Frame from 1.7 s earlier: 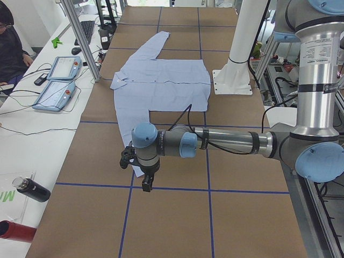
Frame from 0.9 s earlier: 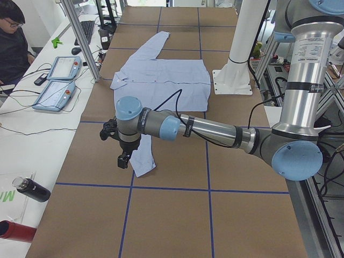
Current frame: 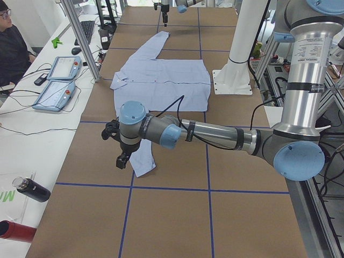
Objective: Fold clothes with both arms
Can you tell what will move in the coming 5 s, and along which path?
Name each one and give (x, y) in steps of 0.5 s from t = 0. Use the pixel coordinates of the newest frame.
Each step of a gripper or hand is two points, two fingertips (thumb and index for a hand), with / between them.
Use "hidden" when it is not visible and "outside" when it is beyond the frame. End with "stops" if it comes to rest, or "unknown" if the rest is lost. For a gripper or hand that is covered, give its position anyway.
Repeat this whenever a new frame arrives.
human hand on the left: (12, 84)/(11, 87) (13, 82)/(13, 85) (14, 81)/(14, 84) (14, 80)/(14, 83) (12, 81)/(13, 83) (11, 80)/(12, 83) (11, 79)/(12, 83) (17, 73)/(18, 77) (29, 61)/(33, 63) (40, 50)/(46, 51) (41, 50)/(47, 52)
human hand on the right: (31, 54)/(32, 58) (32, 55)/(33, 59) (33, 56)/(33, 60) (33, 56)/(33, 61) (32, 56)/(33, 61) (32, 56)/(33, 61) (33, 56)/(34, 60) (36, 55)/(37, 59) (41, 54)/(43, 58) (45, 54)/(47, 58) (45, 54)/(47, 58)
robot's left gripper: (123, 166)/(134, 151) (124, 168)/(135, 152) (124, 168)/(135, 152) (124, 167)/(135, 152) (124, 167)/(135, 152) (124, 167)/(134, 152) (123, 168)/(134, 152) (123, 168)/(134, 152) (123, 170)/(134, 154) (123, 172)/(134, 156) (124, 174)/(134, 158)
robot's right gripper: (166, 27)/(164, 23) (166, 35)/(165, 31) (168, 35)/(167, 31) (169, 35)/(168, 31) (169, 36)/(168, 32) (168, 36)/(168, 34) (167, 35)/(167, 33) (165, 31)/(165, 30) (158, 29)/(158, 29) (150, 34)/(150, 34) (145, 41)/(145, 41)

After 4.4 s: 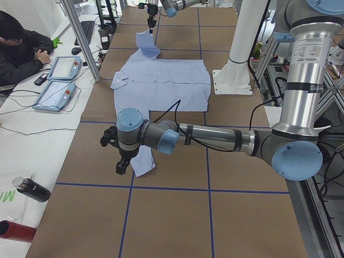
robot's left gripper: (123, 172)/(134, 156) (124, 174)/(134, 158) (124, 177)/(134, 161) (124, 179)/(134, 162) (124, 178)/(134, 162) (124, 178)/(134, 162) (124, 179)/(134, 162) (124, 176)/(131, 159) (138, 172)/(139, 156) (146, 170)/(145, 155) (148, 174)/(146, 160)
robot's right gripper: (151, 34)/(151, 33) (146, 40)/(145, 40) (142, 47)/(142, 47) (145, 61)/(145, 61) (148, 76)/(148, 76) (150, 85)/(148, 84) (152, 87)/(148, 80) (155, 80)/(150, 73) (159, 69)/(156, 61) (163, 57)/(160, 49) (162, 54)/(160, 47)

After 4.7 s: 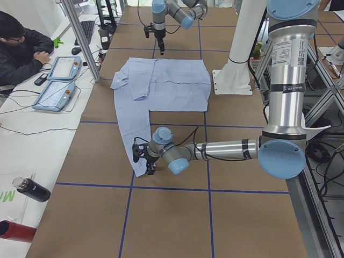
light blue long-sleeved shirt: (154, 94) (154, 94) (154, 94) (154, 94) (154, 93) (155, 92) (155, 91) (157, 90) (158, 88) (160, 86) (161, 85)
robot's left gripper: (147, 172)/(145, 157) (148, 175)/(146, 162) (148, 174)/(147, 164) (148, 175)/(147, 165) (147, 169)/(147, 168) (146, 159)/(146, 159) (145, 141)/(145, 140) (136, 113)/(136, 112) (131, 81)/(131, 81) (136, 62)/(136, 61) (144, 54)/(144, 53)
robot's right gripper: (162, 55)/(160, 48) (162, 54)/(160, 47) (162, 54)/(160, 47) (162, 54)/(160, 47) (162, 54)/(160, 47) (162, 53)/(161, 46) (163, 49)/(161, 42) (164, 44)/(163, 37) (164, 39)/(164, 32) stops

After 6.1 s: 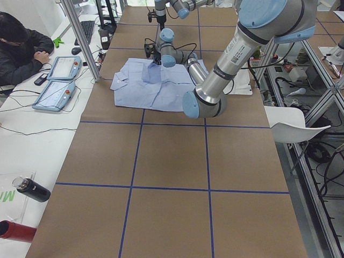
robot's left gripper: (154, 62)/(154, 62) (166, 64)/(166, 63) (166, 66)/(166, 65) (166, 65)/(166, 54) (167, 69)/(167, 58) (171, 73)/(170, 62) (169, 74)/(168, 63) (169, 73)/(168, 62) stops
robot's right gripper: (164, 38)/(163, 31) (163, 38)/(163, 31) (163, 38)/(163, 32) (162, 40)/(162, 33) (162, 40)/(162, 34) (171, 41)/(171, 36) (185, 52)/(184, 47) (196, 59)/(196, 53) (200, 61)/(200, 55) (202, 62)/(202, 57) (203, 62)/(203, 58)

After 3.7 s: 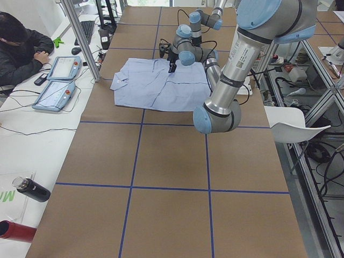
human hand on the left: (42, 52)/(48, 54) (42, 52)/(48, 54) (42, 52)/(48, 54) (42, 52)/(48, 54) (43, 52)/(48, 54) (43, 52)/(48, 54) (39, 47)/(43, 48) (34, 42)/(37, 40) (30, 36)/(31, 33) (39, 43)/(42, 45) (43, 46)/(48, 50)
human hand on the right: (46, 55)/(48, 59) (46, 55)/(48, 59) (46, 55)/(48, 59) (46, 55)/(48, 59) (46, 56)/(48, 59) (46, 56)/(48, 60) (44, 57)/(45, 61) (42, 57)/(42, 63) (40, 58)/(38, 64) outside outside
robot's left gripper: (170, 72)/(168, 61) (170, 71)/(169, 59) (169, 71)/(168, 59) (169, 71)/(168, 60) (169, 71)/(168, 60) (169, 71)/(168, 60) (168, 72)/(167, 60) (171, 80)/(169, 69) (178, 97)/(176, 86) (185, 110)/(183, 97) (200, 112)/(196, 100)
robot's right gripper: (199, 60)/(198, 55) (201, 61)/(201, 56) (203, 62)/(202, 58) (203, 62)/(203, 59) (203, 62)/(203, 60) (203, 61)/(203, 60) (203, 60)/(203, 60) (202, 59)/(202, 59) (199, 56)/(199, 56) (197, 54)/(197, 54) (197, 54)/(197, 54)

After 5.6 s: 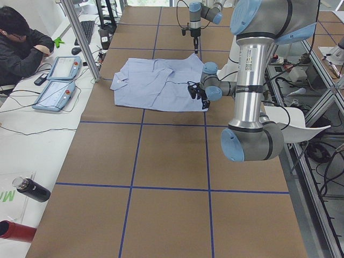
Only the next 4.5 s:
human hand on the left: (43, 47)/(49, 51) (43, 46)/(48, 51) (42, 46)/(48, 51) (30, 41)/(35, 43) (13, 35)/(17, 32) (16, 32)/(20, 30) (19, 29)/(24, 27) (22, 27)/(27, 25) (19, 28)/(24, 26) (17, 30)/(22, 27)
robot's left gripper: (203, 109)/(199, 100) (204, 112)/(199, 103) (205, 112)/(202, 105) (206, 112)/(204, 108) (207, 112)/(205, 109) (207, 111)/(206, 110) (207, 106)/(207, 106) (213, 98)/(212, 98) (219, 90)/(219, 90) (218, 86)/(218, 86)
robot's right gripper: (197, 54)/(197, 53) (197, 54)/(197, 54) (196, 54)/(196, 54) (196, 54)/(196, 54) (196, 54)/(196, 54) (196, 53)/(196, 53) (196, 53)/(196, 53) (199, 49)/(199, 49) (205, 43)/(205, 43) (203, 39)/(203, 39)

